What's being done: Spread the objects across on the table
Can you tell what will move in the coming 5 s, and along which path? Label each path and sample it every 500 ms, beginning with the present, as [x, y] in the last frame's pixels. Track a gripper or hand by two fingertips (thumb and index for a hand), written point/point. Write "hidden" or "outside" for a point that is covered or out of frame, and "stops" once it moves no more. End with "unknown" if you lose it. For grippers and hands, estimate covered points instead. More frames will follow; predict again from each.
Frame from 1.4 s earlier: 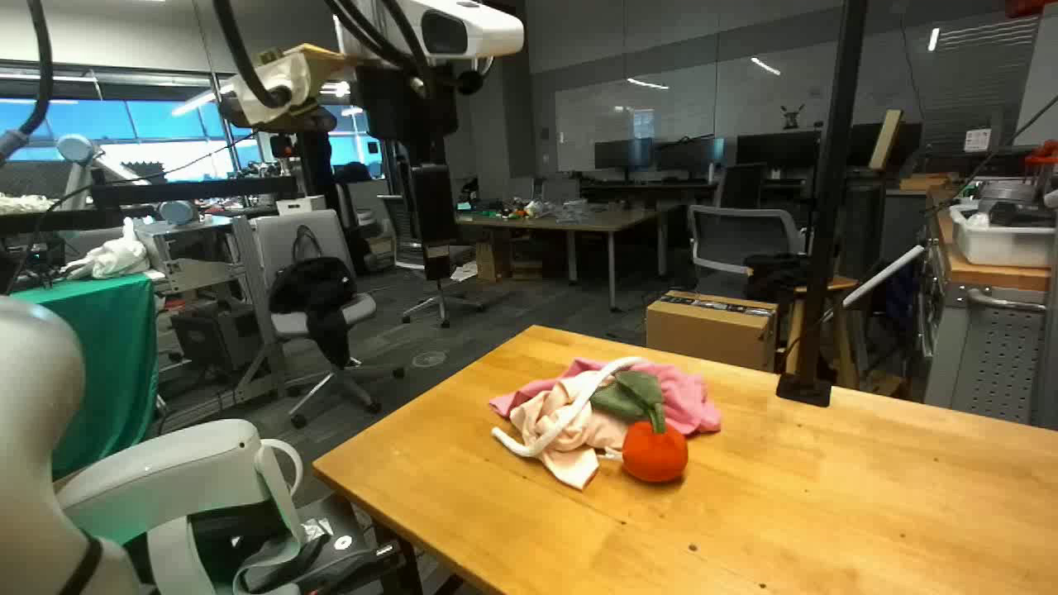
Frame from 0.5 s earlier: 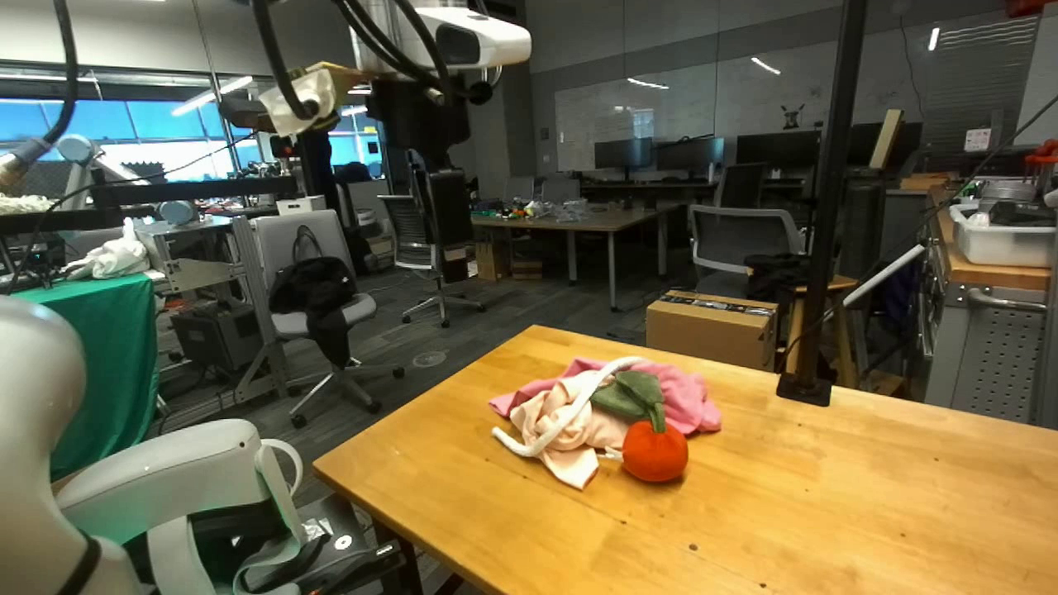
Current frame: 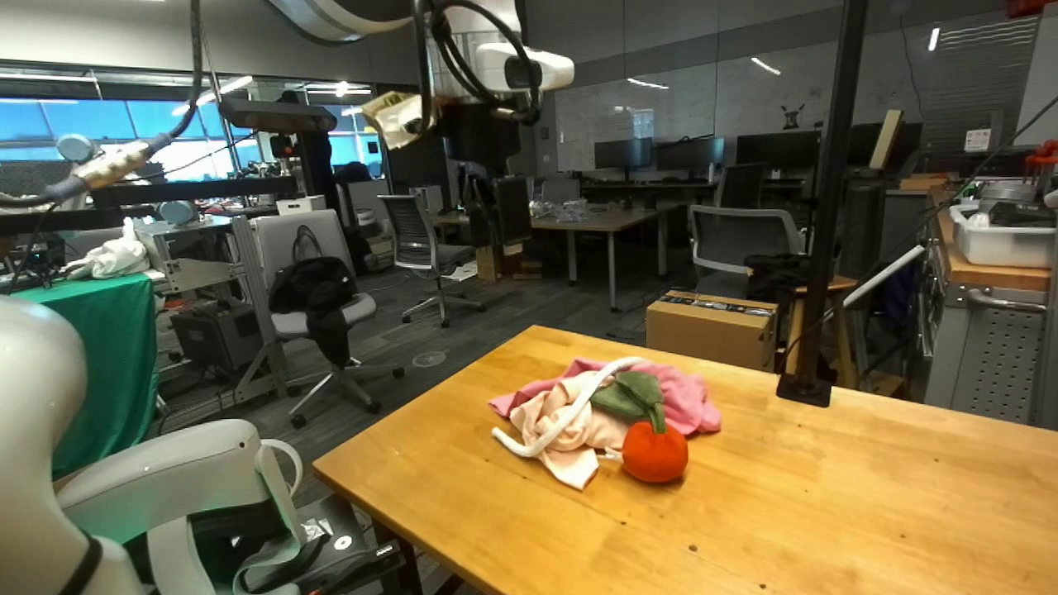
human hand: outside outside outside [72, 260]/[111, 267] [72, 278]/[112, 279] [78, 289]/[114, 289] [86, 295]/[121, 294] [90, 297]/[124, 295] [87, 293]/[119, 291] [85, 291]/[116, 290] [82, 284]/[112, 282]
gripper: [513, 273]/[485, 248] [537, 269]/[504, 250] [550, 277]/[515, 261] [574, 306]/[536, 290] [588, 327]/[549, 310] [596, 342]/[553, 324] [615, 364]/[569, 350] [626, 379]/[578, 366] [627, 376]/[579, 366] [616, 377]/[584, 370] [603, 374]/[597, 373]

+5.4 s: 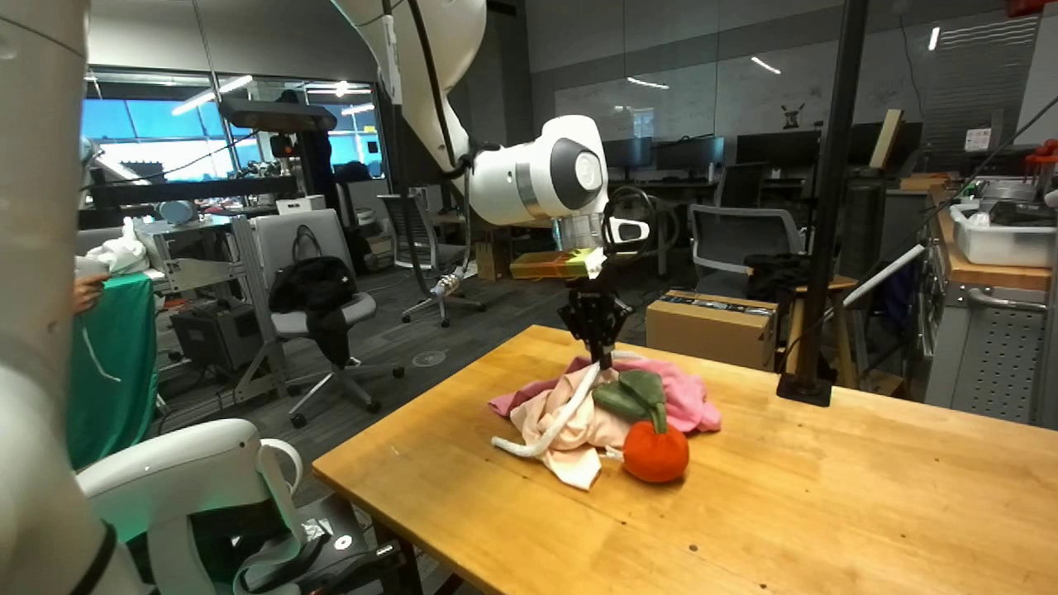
white rope: [570, 405] [600, 385] [629, 362] [653, 318] [659, 242] [670, 177] [703, 131] [804, 150] [907, 210] [985, 317] [1039, 452]
peach printed shirt: [574, 423] [599, 404] [627, 384] [660, 362] [655, 340] [657, 291] [682, 264] [758, 303] [808, 351] [875, 416] [900, 472]
pink cloth: [615, 395] [616, 384] [622, 370] [657, 347] [658, 326] [647, 345] [638, 358] stops
red plush radish with green leaves: [646, 430] [661, 428] [680, 429] [717, 445] [727, 448] [728, 446] [730, 446] [731, 448] [733, 450] stops
human hand: [79, 278]/[109, 276] [67, 254]/[90, 258] [53, 227]/[73, 237] [36, 179]/[62, 187] [31, 120]/[57, 131] [16, 124]/[39, 136] [5, 127]/[26, 139] outside outside outside outside
gripper: [607, 367]/[601, 366] [624, 345]/[618, 345] [656, 297]/[651, 298] [670, 249]/[665, 251] [646, 163]/[641, 167] [650, 72]/[646, 77] [703, 17]/[698, 25] [800, 10]/[794, 20] [924, 60]/[916, 70] outside/[1056, 155] outside

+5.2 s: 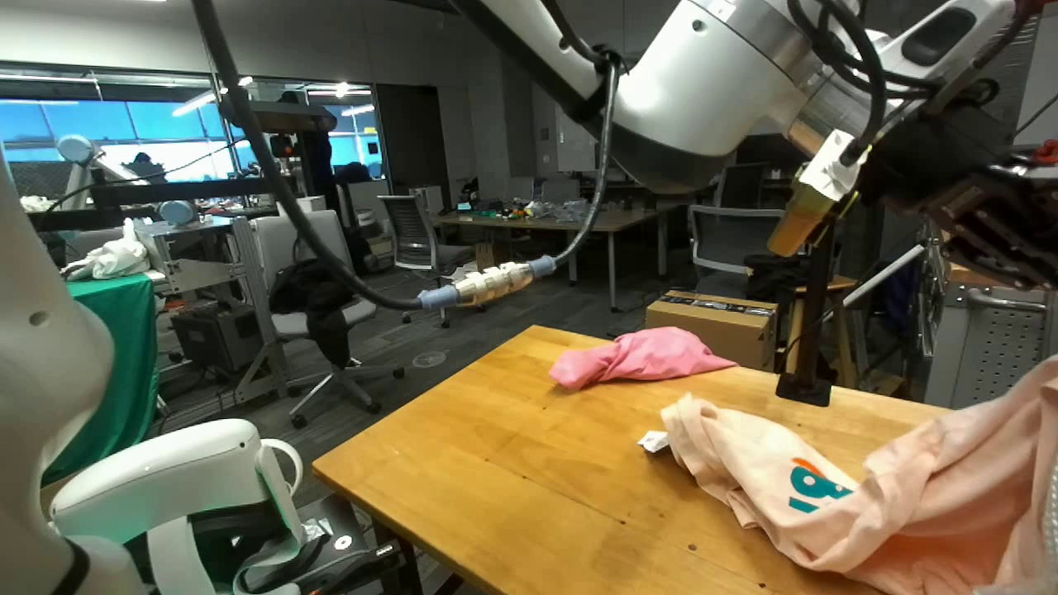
peach printed shirt: [896, 491] [834, 517] stops
gripper: outside outside outside [972, 448]/[896, 420] [799, 431]/[740, 394] [730, 449]/[699, 400] [723, 465]/[725, 412] [713, 495]/[743, 444] [711, 514]/[747, 464] [719, 537]/[750, 485] [772, 543]/[791, 485]

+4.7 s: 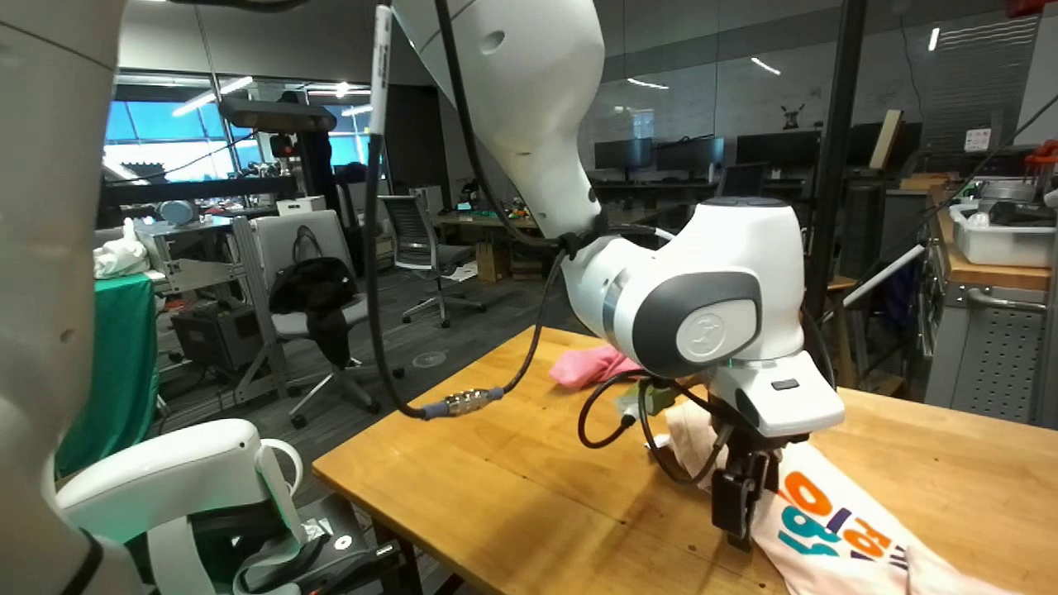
peach printed shirt: [827, 519] [827, 519] [827, 519] [827, 519] [827, 520] [827, 522] [823, 519] [821, 501] [796, 449] [760, 373] [716, 319]
gripper: [739, 544]/[764, 489] [792, 542]/[809, 484] [793, 556]/[812, 498] [777, 571]/[804, 515] [767, 582]/[800, 528] [777, 573]/[795, 544] [784, 550]/[788, 543] [780, 457]/[781, 450] [775, 346]/[775, 341] [760, 270]/[760, 266] [716, 206]/[716, 202]

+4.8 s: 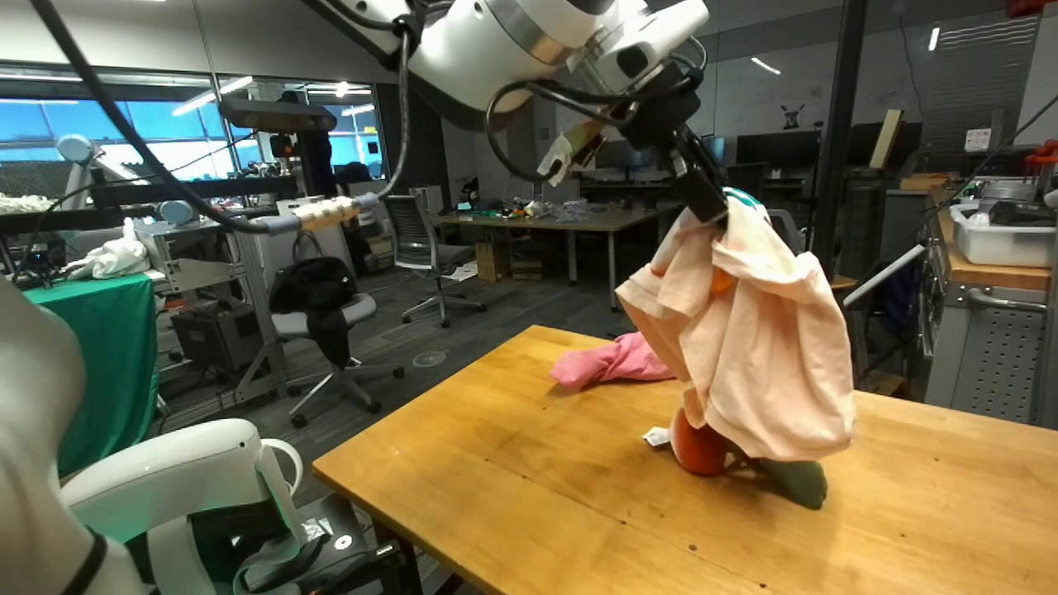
peach printed shirt: [747, 327] [669, 307] [590, 286] [539, 309] [493, 337] [467, 363] [448, 379] [437, 389] [431, 436] stops
gripper: [738, 227]/[738, 223] [675, 192]/[674, 189] [593, 206]/[592, 202] [534, 232]/[532, 228] [489, 263]/[488, 258] [454, 292]/[453, 287] [422, 302]/[422, 296] [411, 315]/[411, 308] [413, 330]/[417, 294] [429, 342]/[429, 295] [440, 311]/[425, 273]

